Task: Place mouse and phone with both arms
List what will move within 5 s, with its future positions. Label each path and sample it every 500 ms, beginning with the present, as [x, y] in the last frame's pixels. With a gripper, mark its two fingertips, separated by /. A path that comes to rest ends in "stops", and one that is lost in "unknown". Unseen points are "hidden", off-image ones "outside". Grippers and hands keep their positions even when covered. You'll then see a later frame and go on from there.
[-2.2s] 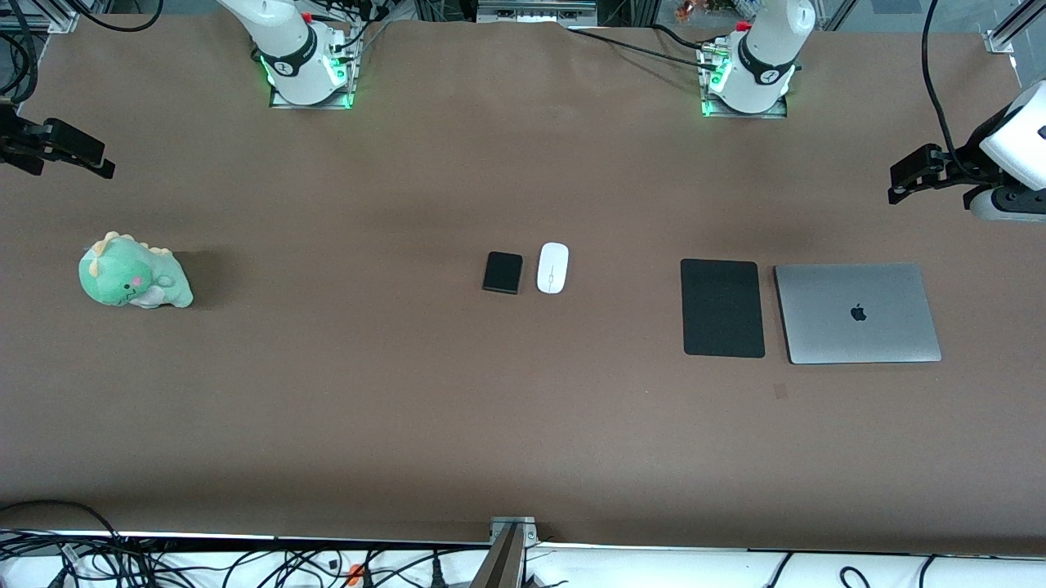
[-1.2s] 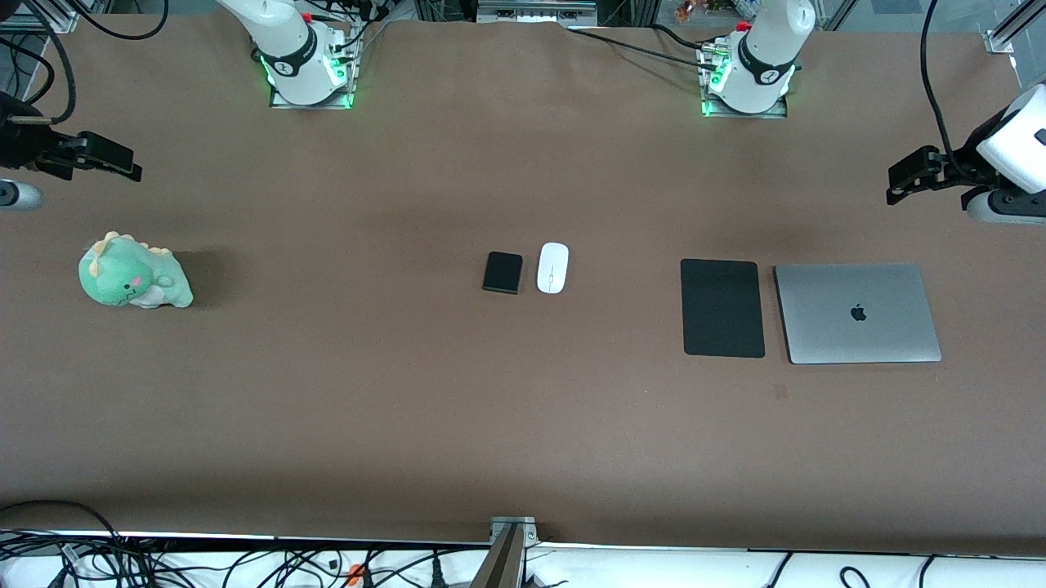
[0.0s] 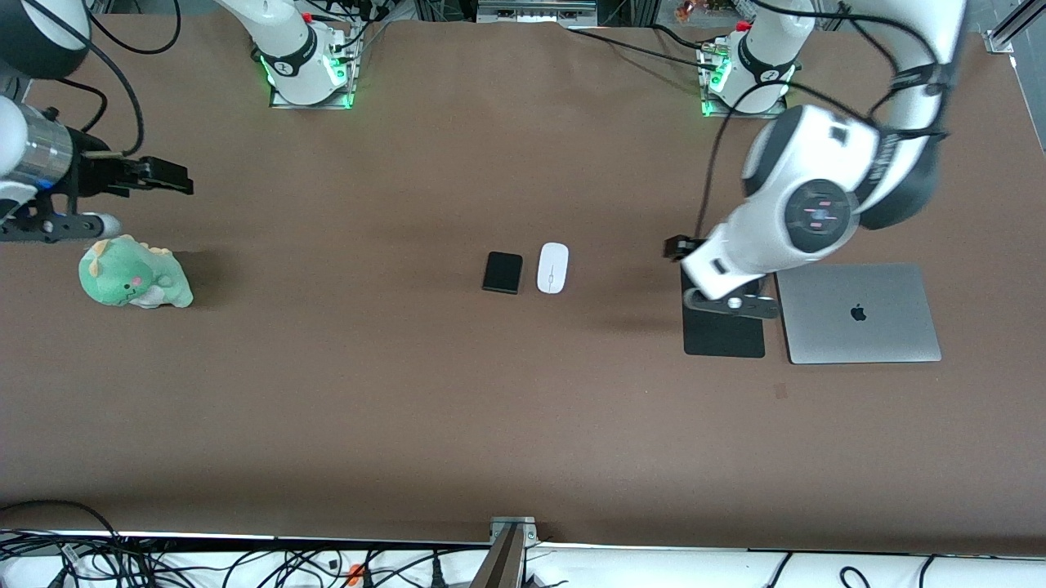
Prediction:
white computer mouse: [552, 268] [552, 268] [552, 268] [552, 268] [552, 268] [576, 269] [639, 272] [701, 276] [739, 281] [732, 290] [724, 300]
robot's left gripper: [675, 255]/[727, 263] [584, 263]/[631, 272] [538, 254]/[579, 262] [535, 258]/[575, 265] [532, 257]/[571, 264] [545, 265]/[572, 269] [629, 256]/[661, 255] [722, 264]/[756, 264] [722, 285]/[752, 284] [714, 291]/[742, 290] [710, 296]/[737, 296]
robot's right gripper: [131, 192]/[190, 189] [178, 230]/[234, 226] [204, 242]/[257, 239] [207, 243]/[259, 243] [222, 248]/[274, 255] [233, 245]/[285, 254] [281, 251]/[332, 263] [373, 269]/[423, 275] [449, 268]/[495, 273] [470, 271]/[513, 276] [474, 270]/[514, 280]

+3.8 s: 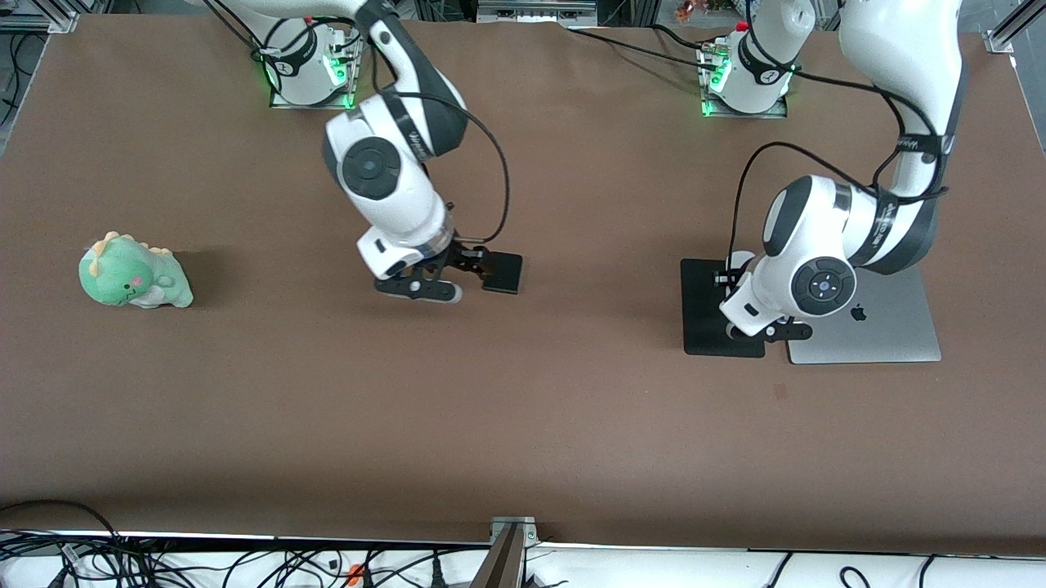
white computer mouse: [742, 278] [734, 287] [727, 297] stops
small black phone: [503, 273] [503, 273] [503, 273] [503, 273] [503, 273] [503, 273] [503, 273] [475, 291] [377, 310] [316, 307] [270, 298]
robot's left gripper: [724, 276]/[755, 275] [716, 291]/[744, 290] [711, 296]/[739, 295] [705, 297]/[743, 296] [728, 282]/[775, 280] [768, 256]/[824, 258] [840, 200]/[906, 204] [868, 200]/[935, 201] stops
robot's right gripper: [433, 269]/[481, 275] [464, 269]/[508, 273] [474, 271]/[515, 279] [475, 270]/[515, 281] [483, 274]/[523, 284] [488, 280]/[528, 287] [491, 284]/[525, 289] [457, 302]/[493, 300] [356, 325]/[394, 320] [253, 322]/[290, 319] [210, 297]/[245, 298]

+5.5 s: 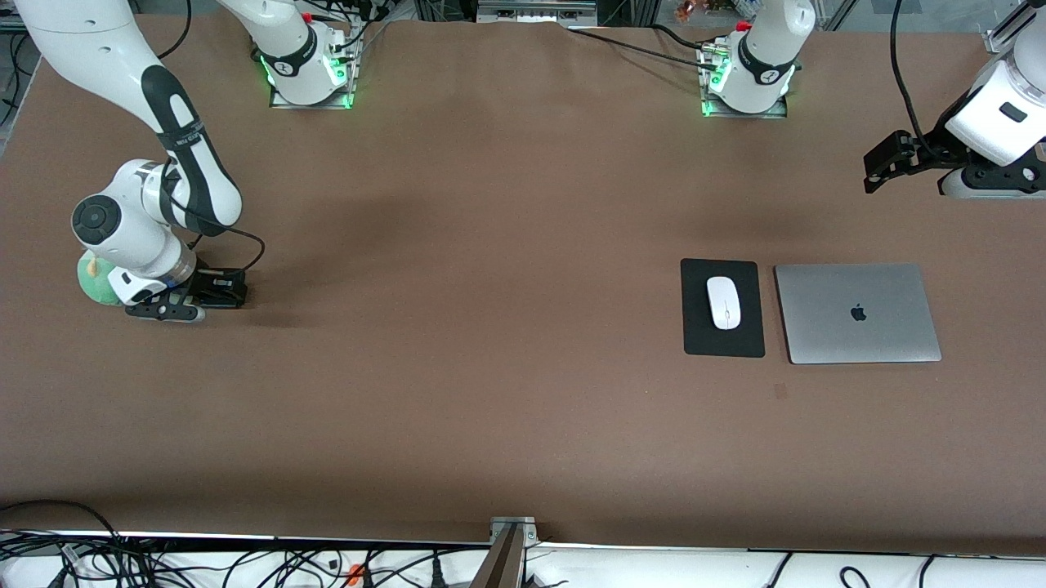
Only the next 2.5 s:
robot's right gripper: [203, 298]/[238, 301] [207, 298]/[244, 302] [198, 293]/[239, 296] [133, 240]/[182, 238] [54, 173]/[117, 173] [26, 140]/[93, 140]

